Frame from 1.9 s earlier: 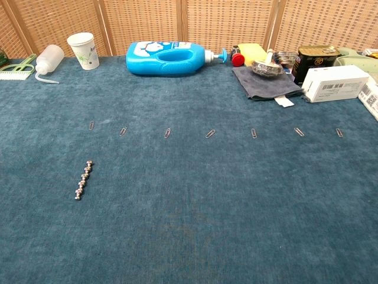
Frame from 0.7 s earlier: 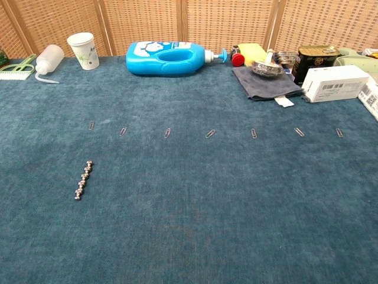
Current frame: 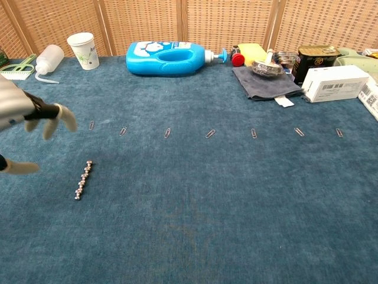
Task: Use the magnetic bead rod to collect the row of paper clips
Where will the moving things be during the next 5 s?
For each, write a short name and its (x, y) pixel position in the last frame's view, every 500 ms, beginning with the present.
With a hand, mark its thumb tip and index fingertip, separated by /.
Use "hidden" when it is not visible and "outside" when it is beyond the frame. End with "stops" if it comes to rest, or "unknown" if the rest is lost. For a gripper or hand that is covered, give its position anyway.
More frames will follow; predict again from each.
silver magnetic bead rod: (84, 180) (84, 180) (84, 180) (84, 180) (84, 180) (84, 180) (88, 178) (95, 175) (98, 174) stops
left robot hand: (38, 167)/(74, 130) (50, 180)/(84, 142) (54, 192)/(85, 157) (62, 189)/(90, 156) (67, 189)/(95, 158) (74, 188)/(102, 157) (84, 186)/(112, 156) (95, 182)/(122, 153) (103, 180)/(130, 151) (110, 177)/(136, 148) (112, 172)/(138, 140)

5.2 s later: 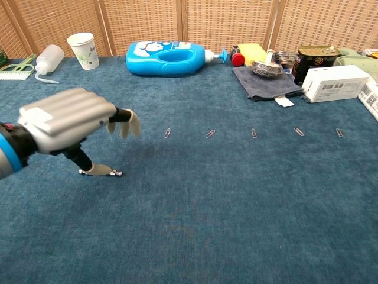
left robot hand: (110, 170)/(136, 135) (89, 151)/(98, 133) (71, 144)/(82, 127) (82, 162)/(88, 151) (88, 173)/(95, 151) (90, 165)/(91, 154) (87, 169)/(94, 159) (95, 172)/(105, 162) (111, 176)/(121, 166) (115, 177)/(123, 168) (115, 175)/(121, 169)

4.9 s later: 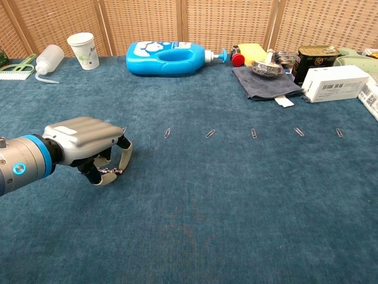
silver magnetic bead rod: (101, 171) (97, 168) (89, 152) (73, 117) (70, 104) (87, 116) (98, 116) (116, 112) (126, 119) (129, 121) (149, 108)
metal paper clip: hidden hidden hidden (92, 125) (92, 125) (92, 125) (94, 124) (109, 120) (122, 124) (125, 125) (144, 115)
metal paper clip: (123, 131) (123, 131) (123, 131) (123, 131) (123, 131) (123, 131) (123, 131) (123, 131) (123, 131) (122, 130) (142, 119)
left robot hand: (116, 176)/(121, 169) (112, 174)/(117, 169) (103, 155)/(108, 152) (85, 115)/(89, 112) (78, 100)/(82, 97) (95, 111)/(98, 109) (106, 112)/(109, 109) (122, 107)/(125, 103) (133, 114)/(136, 111) (136, 116)/(139, 113) (155, 103)/(159, 100)

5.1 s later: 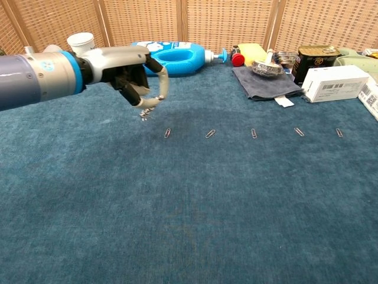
silver magnetic bead rod: (152, 106) (168, 118) (173, 123) (176, 121) (190, 115) (211, 109) (218, 120) (218, 123) (212, 114) (210, 111) (214, 116)
metal paper clip: (147, 113) (163, 124) (168, 129) (172, 127) (185, 122) (205, 118) (211, 128) (212, 130) (206, 122) (205, 121) (212, 129)
metal paper clip: (145, 118) (161, 128) (164, 133) (167, 131) (183, 127) (204, 122) (209, 131) (209, 132) (202, 124) (201, 123) (206, 131)
metal paper clip: (168, 133) (168, 133) (167, 133) (171, 132) (186, 128) (208, 123) (213, 133) (213, 134) (206, 126) (204, 125) (209, 133)
metal paper clip: (210, 134) (210, 134) (210, 134) (210, 134) (210, 134) (210, 134) (210, 134) (210, 134) (206, 128) (205, 128) (209, 135)
left robot hand: (158, 101)/(162, 98) (175, 113)/(179, 110) (181, 119)/(184, 116) (184, 117)/(188, 114) (199, 110)/(202, 107) (220, 102)/(223, 99) (227, 116)/(230, 112) (227, 120)/(230, 117) (220, 110)/(223, 106) (218, 104)/(221, 102) (223, 105)/(226, 106)

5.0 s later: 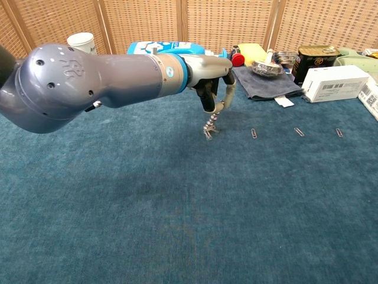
silver magnetic bead rod: (214, 116) (221, 124) (229, 134) stops
metal paper clip: (212, 129) (217, 129) (220, 129) stops
left robot hand: (223, 105)/(226, 106) (227, 107)/(232, 100) (218, 100)/(233, 79) (157, 78)/(175, 48) (64, 64)/(83, 27) outside outside outside outside outside outside
right robot hand: outside outside outside outside outside outside (357, 83)/(339, 18) (305, 86)/(292, 44) (277, 95)/(270, 80) (262, 107)/(259, 97) (256, 119)/(253, 109)

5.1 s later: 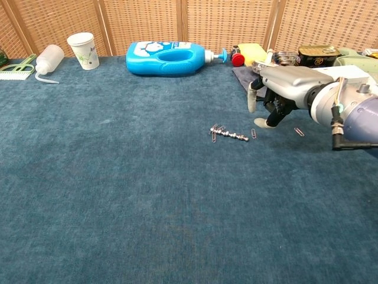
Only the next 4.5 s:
right robot hand: (255, 121)/(252, 112) (252, 125)/(249, 114) (243, 133)/(240, 122) (240, 137)/(236, 126) (239, 138)/(235, 127) (237, 137)/(233, 127) (240, 139)/(236, 129) (241, 134)/(238, 125) stops

